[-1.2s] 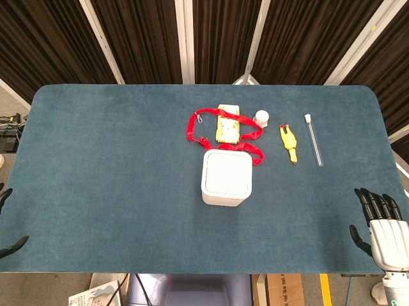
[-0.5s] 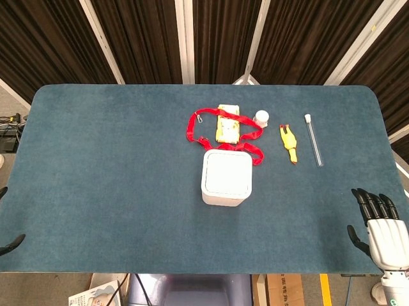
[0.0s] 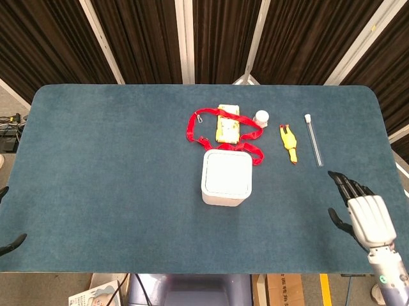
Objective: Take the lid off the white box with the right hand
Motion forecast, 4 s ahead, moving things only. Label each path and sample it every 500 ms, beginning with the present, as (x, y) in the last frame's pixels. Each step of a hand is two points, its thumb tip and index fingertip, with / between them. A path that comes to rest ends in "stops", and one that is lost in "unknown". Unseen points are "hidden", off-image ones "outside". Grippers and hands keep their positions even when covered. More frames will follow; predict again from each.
right robot hand: (330, 208)/(329, 171) (307, 185)/(297, 150) (283, 183)/(264, 158) (265, 192)/(244, 169) (259, 197)/(238, 177) (256, 204)/(233, 184) (255, 207)/(233, 187) (258, 201)/(240, 182) (288, 182)/(278, 152)

